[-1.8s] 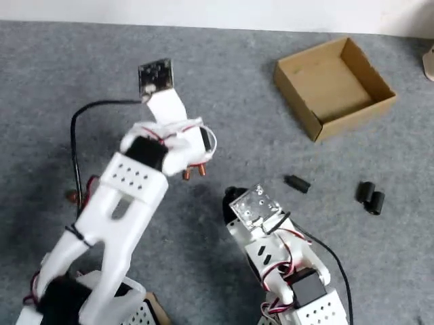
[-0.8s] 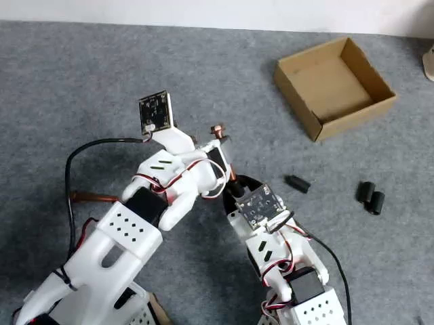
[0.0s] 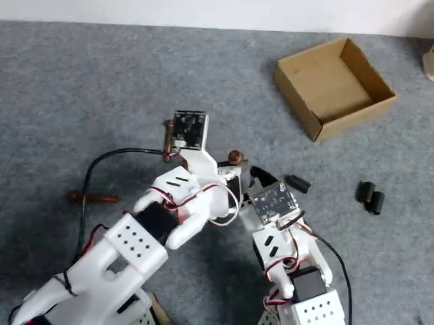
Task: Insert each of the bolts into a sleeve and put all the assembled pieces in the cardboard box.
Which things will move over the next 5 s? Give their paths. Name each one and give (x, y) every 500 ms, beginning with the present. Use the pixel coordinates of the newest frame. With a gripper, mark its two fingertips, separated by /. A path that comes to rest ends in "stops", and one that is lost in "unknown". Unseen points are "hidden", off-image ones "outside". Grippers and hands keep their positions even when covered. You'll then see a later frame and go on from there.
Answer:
copper bolt: (240, 173) (257, 173) (275, 173) hidden hidden hidden hidden (326, 103) (321, 106) (315, 108) (314, 108)
black sleeve: (245, 182) (260, 180) (276, 178) hidden hidden hidden hidden (326, 103) (321, 105) (315, 107) (314, 107)
left gripper: (233, 164)/(247, 160) (219, 162)/(231, 158) (205, 159)/(215, 156) (197, 152)/(205, 149) (196, 145)/(205, 142) stops
right gripper: (238, 174)/(253, 167) (252, 173)/(268, 168) (267, 172)/(282, 168) (288, 143)/(302, 138) (307, 114)/(321, 107) (318, 102)/(332, 94) (317, 104)/(338, 94) (331, 112)/(358, 107) (345, 143)/(370, 143) (359, 173)/(382, 179) (361, 183)/(384, 190)

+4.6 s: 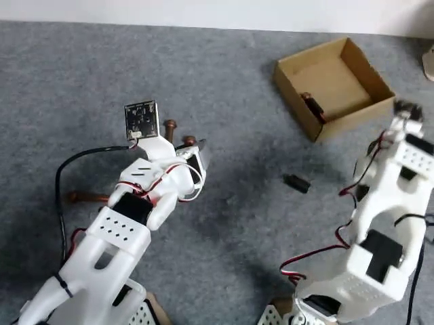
copper bolt: (189, 158) (189, 158) (189, 158) (189, 158) (189, 158) (189, 158) (189, 158) (189, 158) (189, 156) (189, 150) (174, 148)
left gripper: (197, 143)/(205, 139) (196, 143)/(204, 139) (194, 142)/(202, 139) (179, 141)/(187, 137) (156, 139)/(163, 135) (147, 143)/(156, 140) (144, 147)/(157, 146) (151, 142)/(170, 142) (165, 143)/(195, 143) (169, 140)/(199, 141) (164, 136)/(180, 137)
right gripper: (361, 179)/(384, 186) (361, 184)/(384, 191) (360, 188)/(384, 196) (355, 191)/(379, 197) (350, 194)/(374, 197) (343, 198)/(363, 200) (326, 204)/(342, 204) (316, 211)/(332, 210) (307, 209)/(323, 206) (296, 199)/(312, 196) (294, 197)/(309, 193)

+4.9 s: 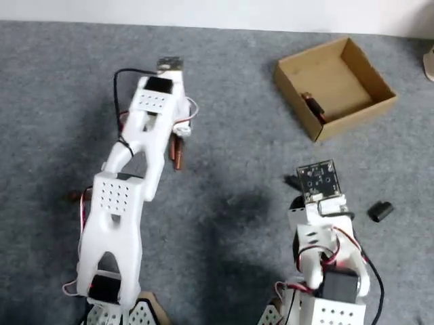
copper bolt: (172, 138) (152, 132) (143, 116) (142, 104) (158, 106) (184, 114) (211, 135) (216, 143) (219, 151) (225, 148) (222, 146)
copper bolt: (179, 148) (156, 149) (151, 149) (151, 149) hidden hidden hidden hidden (151, 149) stops
black sleeve: hidden hidden (253, 199) (248, 201) (234, 200) (222, 196) (229, 185) (232, 183) stops
left gripper: (168, 139)/(185, 139) (148, 126)/(159, 125) (137, 108)/(146, 106) (135, 95)/(145, 92) (151, 96)/(161, 93) (178, 106)/(189, 102) (205, 124)/(216, 121) (210, 132)/(222, 128) (213, 139)/(225, 136) (218, 137)/(230, 133) (215, 135)/(227, 131)
right gripper: (298, 198)/(313, 194) (277, 193)/(292, 188) (253, 194)/(268, 187) (239, 195)/(254, 189) (224, 195)/(239, 187) (210, 190)/(224, 181) (217, 178)/(232, 170) (221, 177)/(236, 168) (226, 175)/(241, 167) stops

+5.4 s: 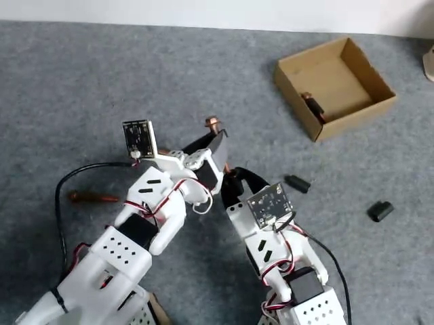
copper bolt: (220, 144) (225, 150) (241, 173) (252, 183) (279, 181) hidden hidden hidden hidden hidden hidden
black sleeve: (235, 183) (235, 183) (245, 186) (252, 185) (279, 184) hidden hidden hidden hidden hidden hidden
left gripper: (213, 133)/(224, 130) (219, 139)/(231, 136) (235, 166)/(247, 164) (230, 169)/(269, 177) (205, 161)/(248, 165) (203, 159)/(245, 162) (202, 166)/(243, 167) (200, 172)/(241, 173) (196, 175)/(239, 176) (194, 172)/(235, 171) (194, 172)/(235, 171)
right gripper: (224, 176)/(239, 168) (224, 177)/(239, 169) (237, 178)/(252, 171) (240, 176)/(257, 169) (269, 179)/(285, 174) (283, 154)/(298, 148) (295, 137)/(309, 131) (307, 121)/(321, 114) (316, 108)/(330, 100) (310, 108)/(332, 98) (313, 112)/(334, 97)

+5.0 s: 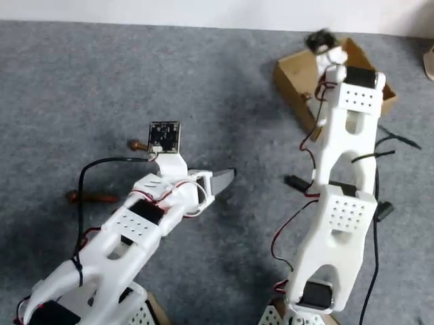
black sleeve: (298, 183) (298, 183) (298, 183) (298, 183) (298, 183) hidden hidden hidden hidden hidden (292, 207)
left gripper: (194, 172)/(235, 171) (194, 172)/(235, 171) (194, 172)/(235, 171) (194, 172)/(235, 171) (194, 172)/(235, 171) (194, 172)/(235, 171) (194, 172)/(235, 171) (193, 171)/(234, 171) (189, 169)/(230, 167) (184, 165)/(226, 162) (176, 157)/(219, 152)
right gripper: (313, 112)/(334, 97) (314, 126)/(334, 109) (314, 142)/(331, 123) (305, 163)/(320, 146) (296, 185)/(310, 169) (293, 188)/(306, 175) (292, 189)/(304, 176) (291, 192)/(302, 180) (286, 204)/(298, 190) (284, 211)/(298, 199) (294, 200)/(319, 197)

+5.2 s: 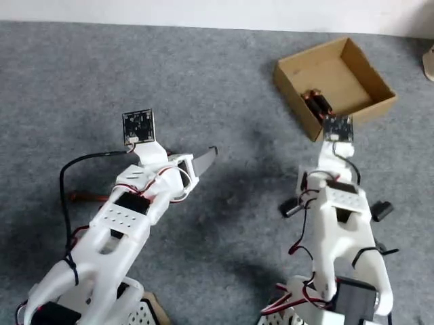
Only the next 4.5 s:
copper bolt: (151, 149) (151, 149) (151, 149) (151, 149) hidden (151, 149) (151, 149) (151, 149) (146, 146) (138, 142)
black sleeve: (292, 207) (292, 207) (292, 207) (292, 207) (292, 207) hidden (279, 195) (280, 189) (266, 190) (247, 194)
left gripper: (173, 154)/(216, 148) (173, 154)/(216, 148) (173, 154)/(216, 148) (173, 154)/(216, 148) (172, 142)/(214, 135) (145, 148)/(184, 131) (128, 155)/(156, 137) (131, 160)/(145, 139) (130, 152)/(139, 136) (126, 141)/(135, 132)
right gripper: (298, 196)/(327, 196) (300, 171)/(326, 186) (294, 182)/(315, 199) (284, 196)/(304, 213) (286, 201)/(298, 215) (285, 197)/(296, 210) (274, 193)/(286, 203) (272, 186)/(285, 196) (258, 190)/(271, 195) (239, 196)/(255, 195)

